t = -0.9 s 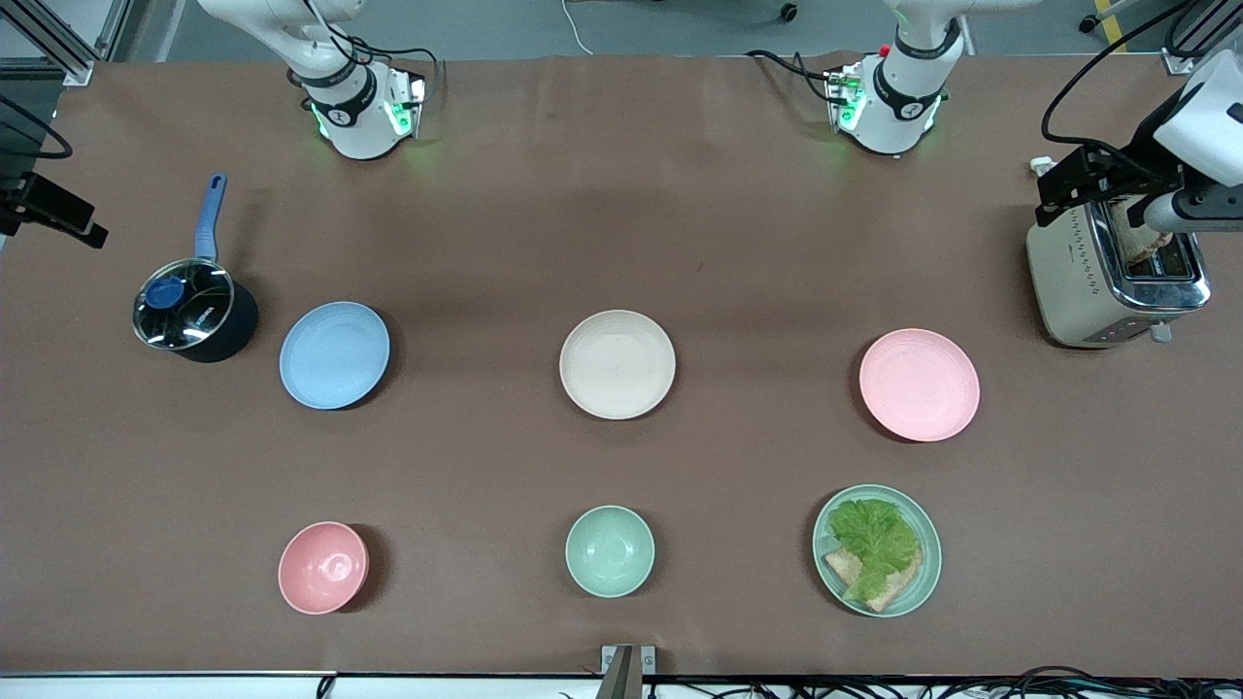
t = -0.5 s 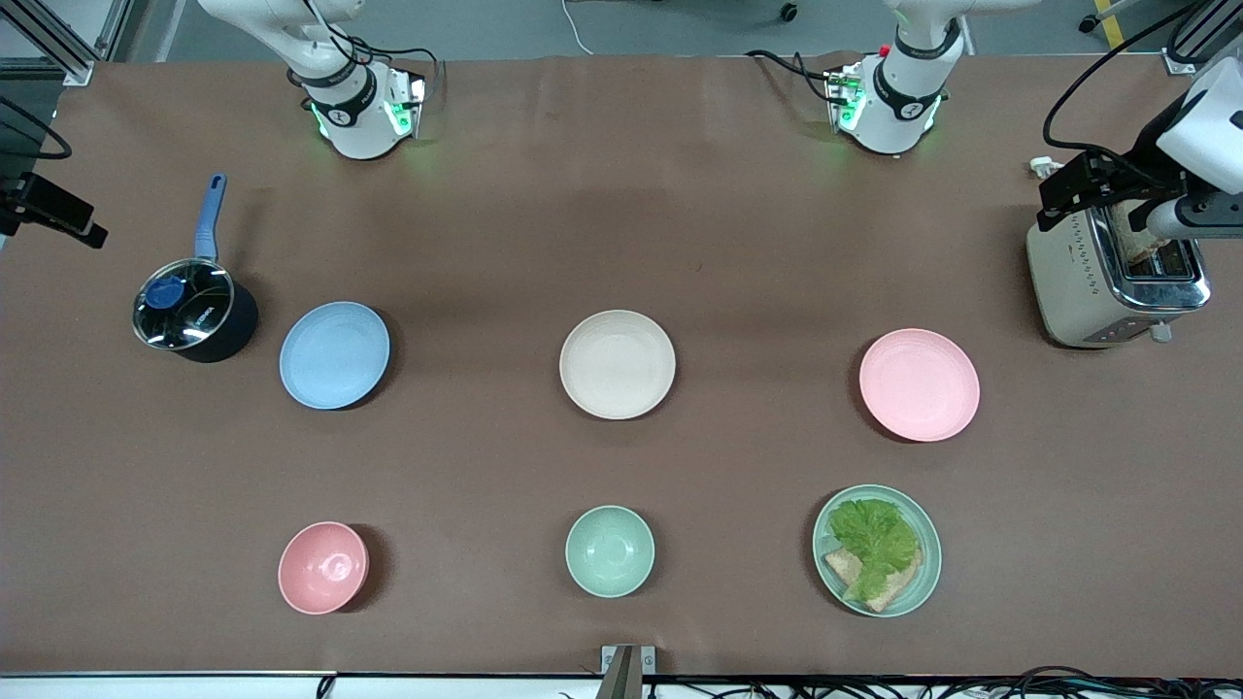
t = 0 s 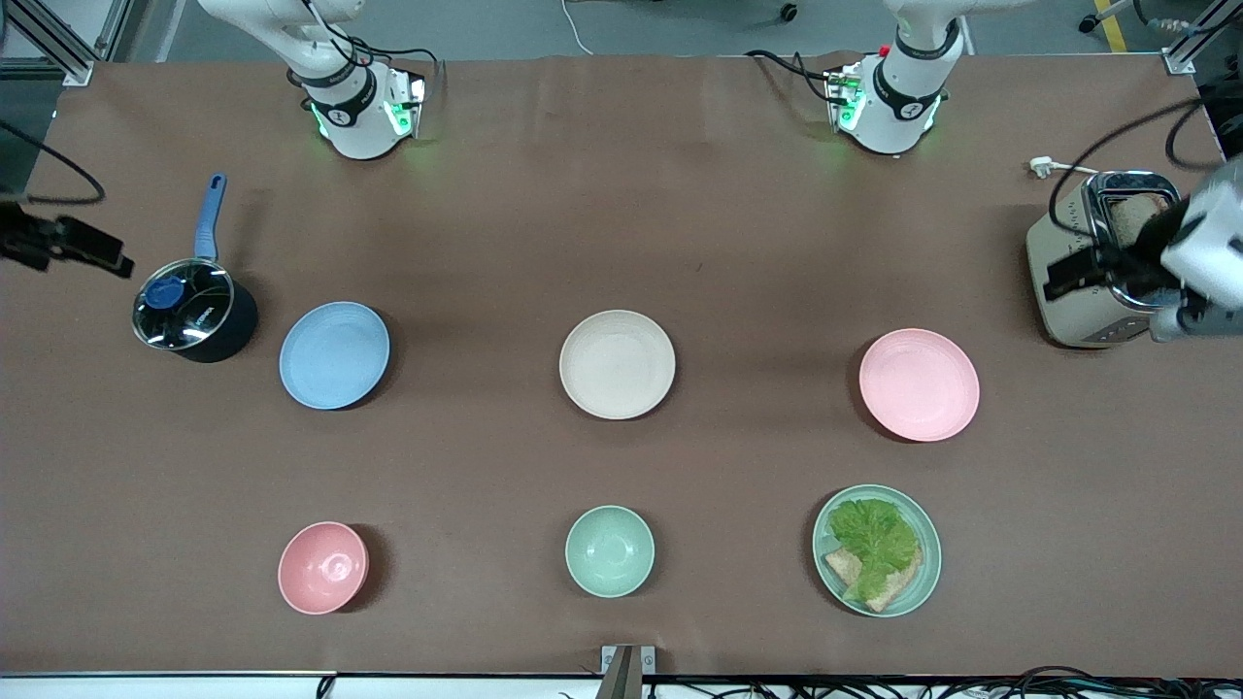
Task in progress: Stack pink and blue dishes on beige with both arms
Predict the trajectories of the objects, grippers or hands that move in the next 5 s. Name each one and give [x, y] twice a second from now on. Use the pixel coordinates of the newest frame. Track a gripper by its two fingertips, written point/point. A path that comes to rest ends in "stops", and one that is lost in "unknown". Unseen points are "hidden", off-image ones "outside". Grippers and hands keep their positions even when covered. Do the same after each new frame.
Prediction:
pink plate: [919, 384] [919, 384] [919, 384] [919, 384] [919, 386] [887, 386] [774, 379] [660, 368] [621, 372] stops
blue plate: [334, 355] [334, 355] [334, 355] [334, 355] [336, 355] [325, 359] [326, 371] [400, 377] [468, 376] [496, 369] [524, 363]
robot's left gripper: [1048, 295]/[1124, 292] [1023, 380]/[1083, 384] [985, 398]/[1035, 408] [969, 397]/[993, 403] [974, 400]/[976, 400] [948, 400]/[950, 400] [843, 386]/[845, 387] [715, 360]/[717, 360] [678, 363]/[680, 363] [679, 358]/[681, 358] [668, 351]/[679, 350]
robot's right gripper: [51, 263]/[128, 270] [146, 361]/[206, 356] [230, 386]/[276, 374] [257, 380]/[294, 368] [288, 368]/[303, 362] [277, 367]/[279, 367] [245, 372]/[247, 372] [342, 373]/[345, 373] [413, 368]/[416, 368] [458, 359]/[460, 359] [468, 353]/[471, 353]

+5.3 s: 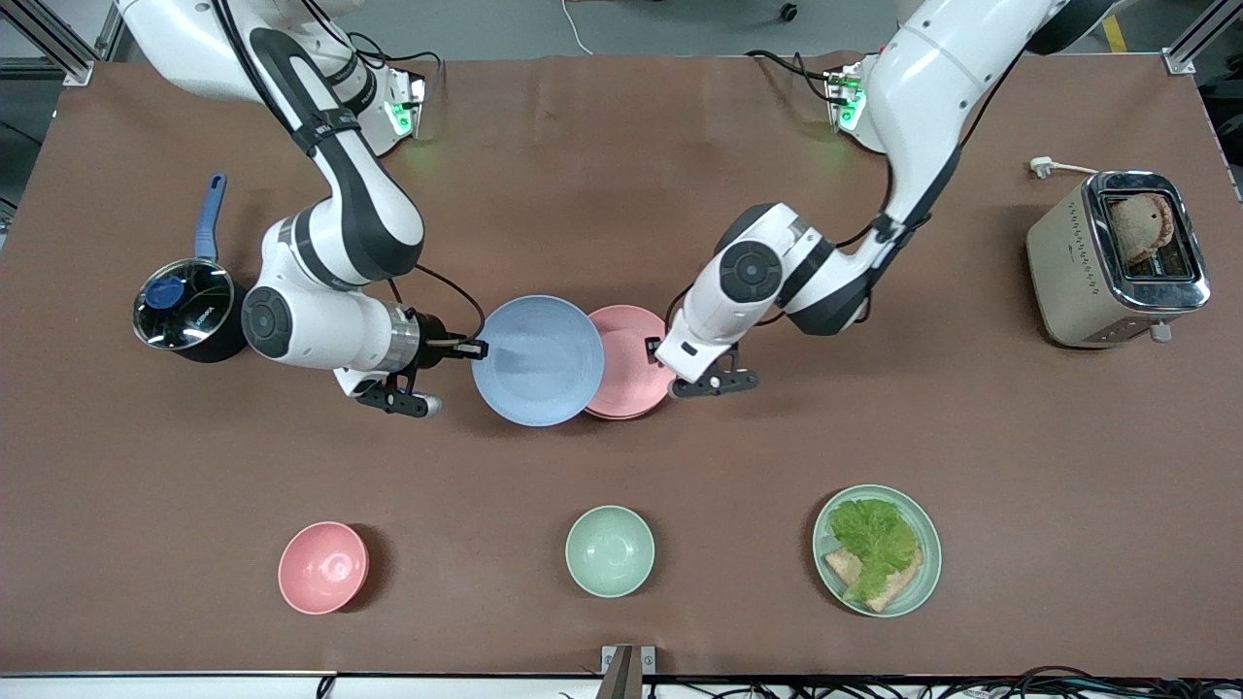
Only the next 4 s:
blue plate: [538, 359] [587, 345] [610, 343] [614, 348] stops
robot's left gripper: [661, 360]/[691, 356] [834, 396]/[901, 382] [1011, 304]/[1096, 297] [1068, 249]/[1161, 249] [1046, 232]/[1135, 233] [1049, 232]/[1138, 233] stops
robot's right gripper: [481, 349]/[484, 349] [523, 336]/[526, 336] [574, 327]/[577, 327] [571, 330]/[574, 330] [557, 326]/[583, 331] [424, 365]/[475, 376] [158, 334]/[221, 352] outside/[79, 263] outside/[52, 244]

